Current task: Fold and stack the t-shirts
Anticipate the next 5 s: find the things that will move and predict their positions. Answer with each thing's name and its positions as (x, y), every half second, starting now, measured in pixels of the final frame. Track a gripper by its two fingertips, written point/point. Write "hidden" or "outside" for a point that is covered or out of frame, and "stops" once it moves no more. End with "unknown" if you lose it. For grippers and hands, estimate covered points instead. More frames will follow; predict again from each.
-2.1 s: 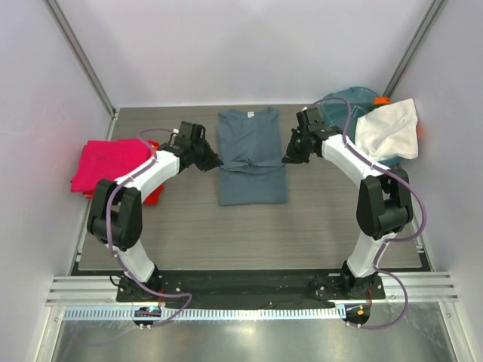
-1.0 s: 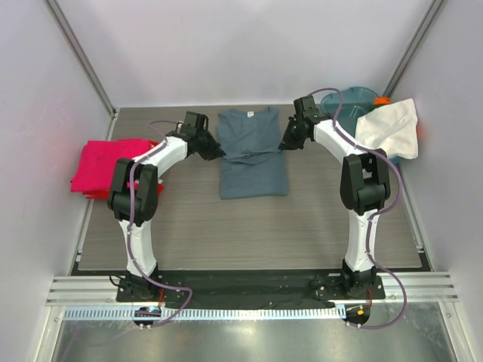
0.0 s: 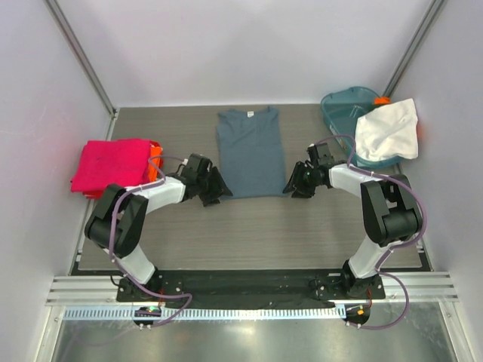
blue-grey t-shirt: (252, 154) (252, 154) (252, 154) (248, 158) (254, 181) (256, 184) (256, 179) (255, 175) (254, 170) stops
robot's left gripper: (220, 201)/(231, 194) (220, 200)/(229, 194) (224, 196)/(227, 194) (220, 198)/(220, 198) (223, 220)/(223, 220) (222, 210)/(222, 210) (218, 181)/(218, 181) (223, 157)/(223, 157) (224, 145)/(235, 136) (219, 155)/(234, 144) (218, 161)/(233, 152)
robot's right gripper: (284, 192)/(292, 196) (285, 194)/(285, 194) (285, 194)/(285, 194) (286, 193)/(286, 193) (297, 204)/(297, 204) (299, 196)/(299, 196) (296, 172)/(296, 172) (294, 153)/(294, 153) (291, 142)/(298, 147) (289, 155)/(300, 164) (283, 157)/(293, 165)

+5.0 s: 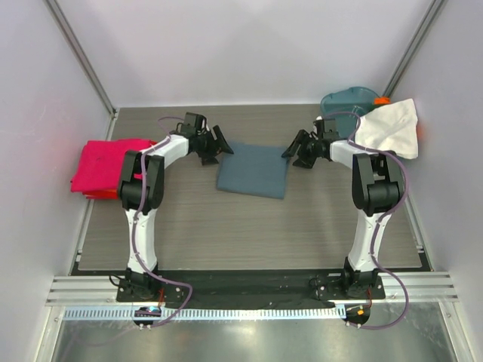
blue-grey t-shirt: (254, 170) (253, 170) (253, 169) (252, 170) (252, 170) (248, 172) (225, 168) (169, 160) (118, 160) (101, 163) (99, 157)
robot's left gripper: (219, 161)/(232, 152) (225, 153)/(235, 147) (230, 150)/(230, 150) (212, 160)/(229, 151) (218, 159)/(230, 152) (227, 153)/(227, 153) (206, 135)/(206, 135) (131, 132)/(131, 132) (73, 144)/(73, 144) (59, 143)/(59, 143) (58, 137)/(58, 137)
robot's right gripper: (282, 157)/(293, 164) (281, 155)/(285, 158) (280, 155)/(282, 155) (279, 156)/(280, 157) (279, 157)/(280, 157) (276, 156)/(277, 157) (253, 143)/(255, 144) (195, 139)/(197, 139) (140, 153)/(142, 153) (132, 150)/(134, 150) (131, 144)/(133, 144)

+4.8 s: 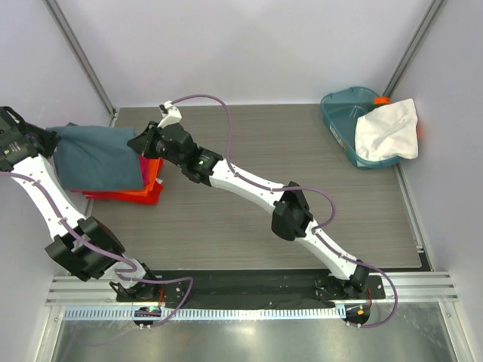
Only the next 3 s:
blue-grey t-shirt: (98, 158) (100, 157) (109, 159) (114, 163) stops
robot's left gripper: (57, 138)/(57, 138) (62, 137)/(62, 136) (64, 134)/(66, 123) (71, 140)/(76, 118) (141, 136)/(154, 121) (187, 191)/(205, 184) (184, 206)/(206, 204)
robot's right gripper: (130, 144)/(131, 144) (134, 140)/(136, 140) (141, 139)/(148, 142) (159, 142)/(178, 146) (242, 133)/(261, 140) (290, 180)/(312, 184) (298, 201)/(320, 205)

